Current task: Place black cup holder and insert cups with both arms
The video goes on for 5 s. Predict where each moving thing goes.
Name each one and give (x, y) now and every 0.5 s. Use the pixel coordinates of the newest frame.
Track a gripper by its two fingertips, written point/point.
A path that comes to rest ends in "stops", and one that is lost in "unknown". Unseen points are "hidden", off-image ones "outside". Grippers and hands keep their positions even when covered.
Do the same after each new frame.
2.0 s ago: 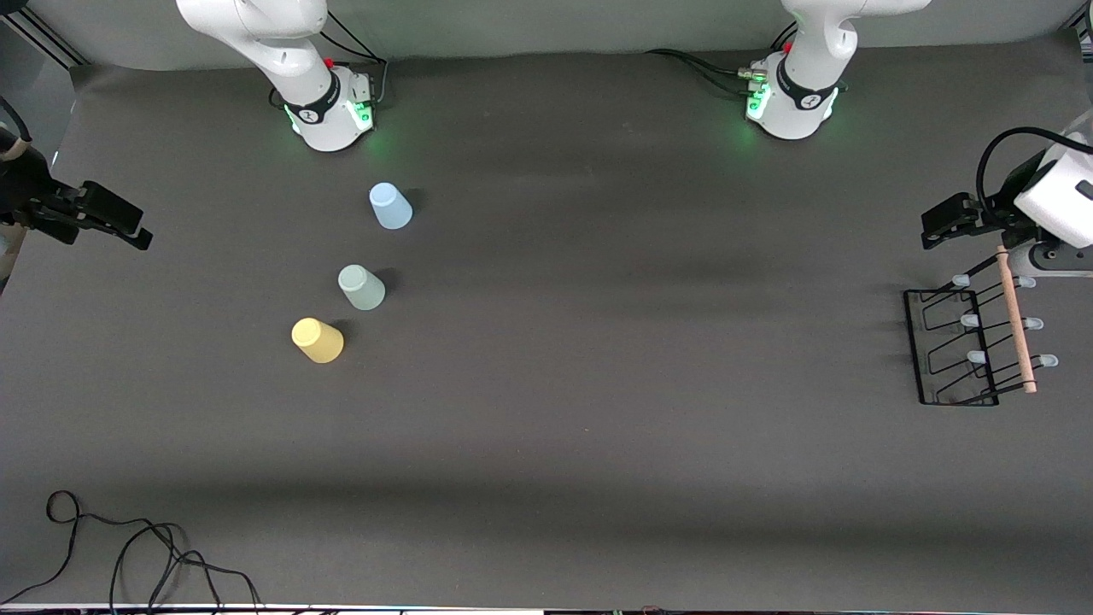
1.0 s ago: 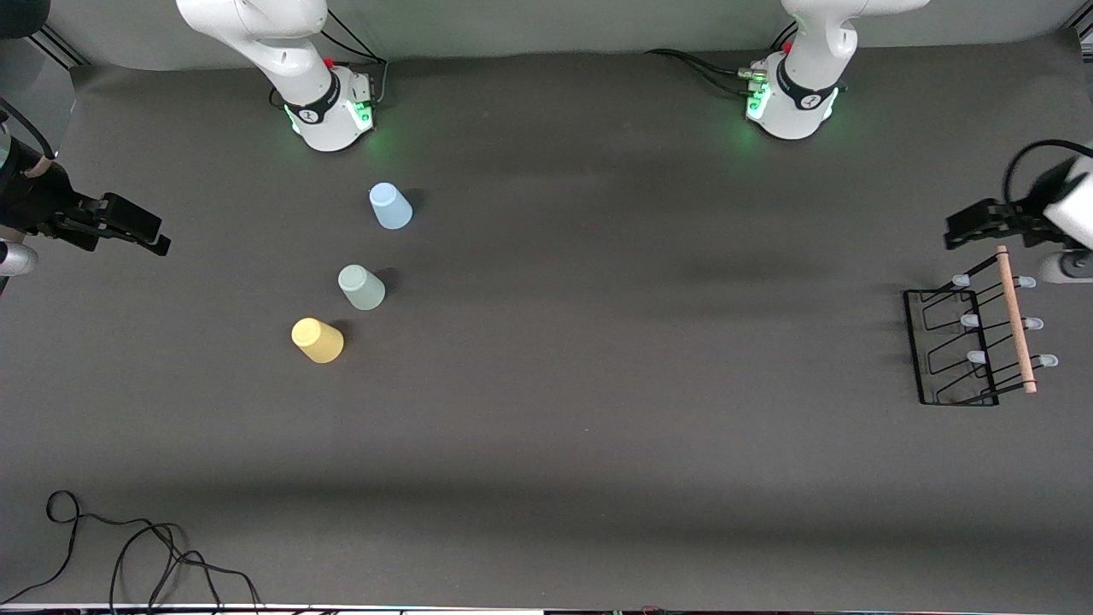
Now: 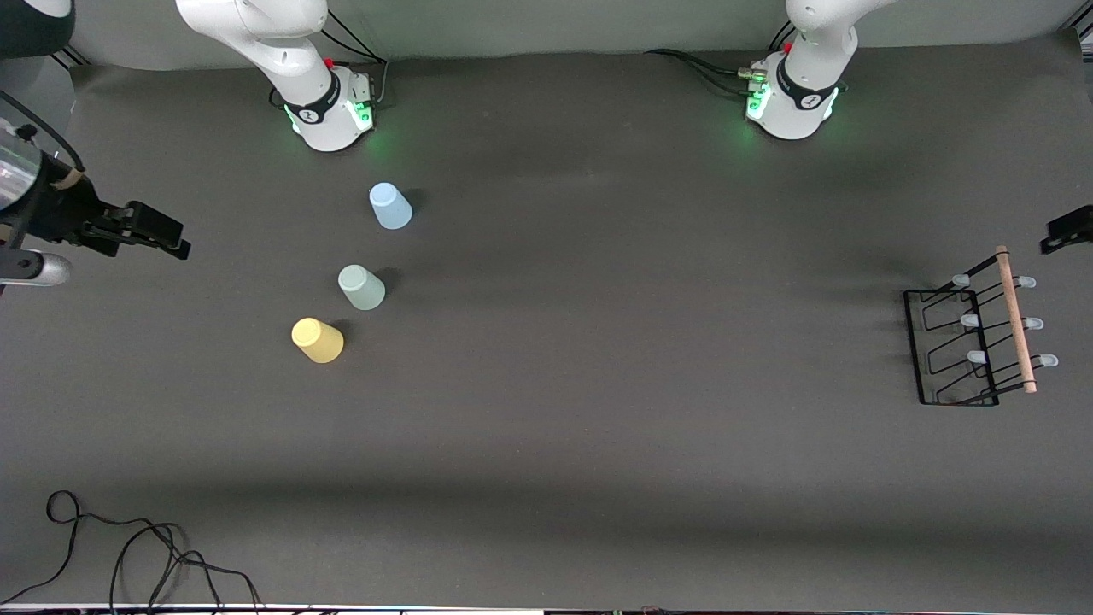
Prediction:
black wire cup holder with wooden handle: (975, 335) (975, 335) (975, 335) (980, 337) (1008, 338) (926, 336) (727, 330) (608, 323) (564, 313) (523, 304) (523, 304)
robot's left gripper: (1047, 248)/outside (985, 279)/(1039, 285) (974, 289)/(1024, 296) (990, 301)/(1000, 302) (1050, 298)/(1061, 299) (944, 315)/(955, 315) (706, 300)/(716, 299) (556, 258)/(565, 258) (514, 254)/(523, 254) (512, 262)/(520, 262) (498, 269)/(537, 267)
robot's right gripper: (120, 250)/(185, 253) (169, 264)/(233, 263) (235, 299)/(292, 296) (306, 303)/(356, 301) (319, 289)/(366, 290) (327, 292)/(371, 294) (331, 295)/(373, 298) (331, 290)/(374, 293) (336, 282)/(375, 285) (335, 283)/(366, 285) (329, 285)/(361, 288)

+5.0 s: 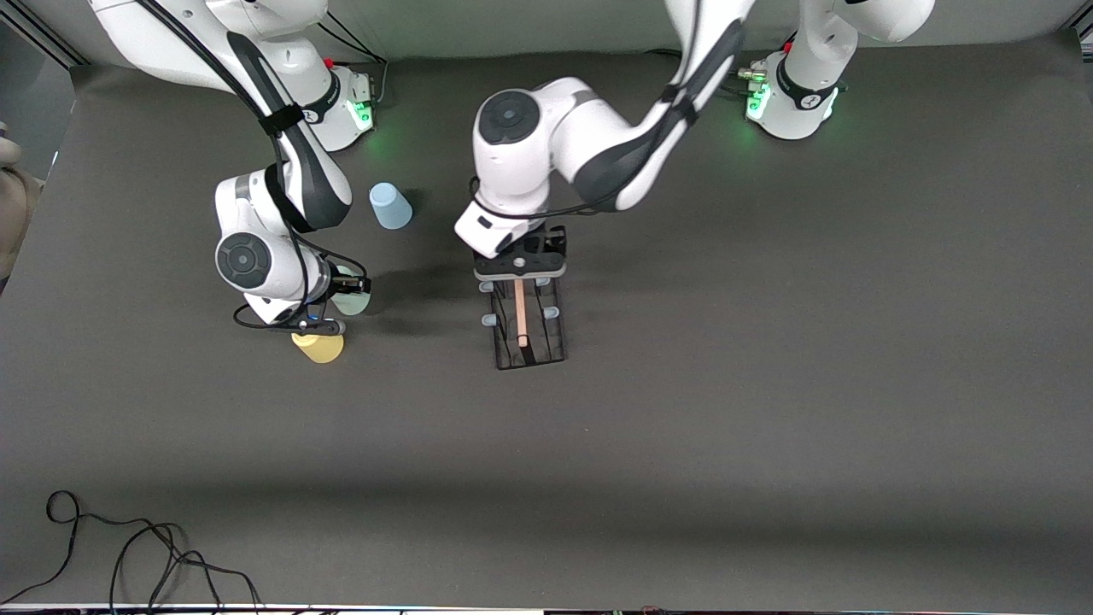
pale green cup: (348, 290) (377, 270) (411, 257) (450, 249) (477, 249) (487, 257) stops
yellow cup: (318, 340) (318, 340) (318, 340) (318, 340) (318, 340) (318, 340) (318, 340) (318, 340) (317, 340) (317, 332) (364, 314)
robot's left gripper: (498, 269)/(542, 266) (642, 277)/(703, 275) (833, 269)/(895, 273) (910, 249)/(978, 253) (926, 231)/(999, 235) stops
robot's right gripper: (328, 285)/(360, 288) (343, 274)/(376, 276) (404, 223)/(440, 224) (429, 226)/(464, 229) (457, 230)/(491, 234) (447, 235)/(494, 242) (335, 302)/(384, 306) (263, 336)/(311, 340) (276, 339)/(322, 343) (288, 333)/(318, 335) (329, 317)/(360, 320)

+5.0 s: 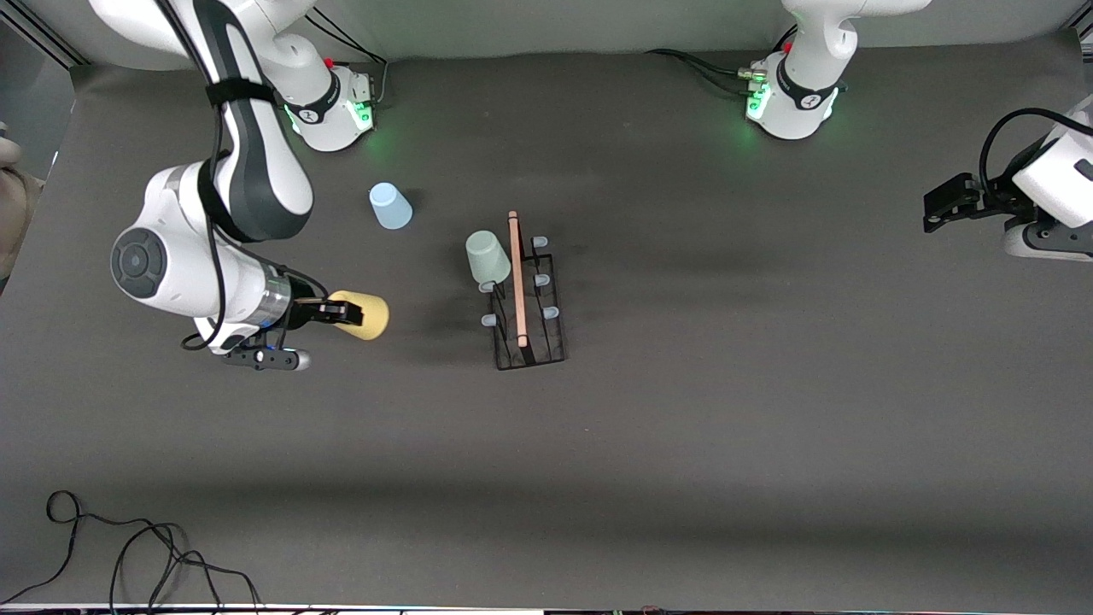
pale green cup: (488, 260) (488, 260) (495, 252) (502, 243) stops
yellow cup: (359, 314) (455, 304) (476, 308) (496, 311) stops
robot's right gripper: (326, 317)/(357, 320) (431, 303)/(464, 309) (465, 306)/(498, 312) (464, 312)/(500, 320) (427, 322)/(477, 332) (307, 311)/(361, 317) (252, 283)/(309, 287) (227, 260)/(286, 261) (180, 242)/(243, 244) (171, 246)/(232, 247) (168, 250)/(231, 251)

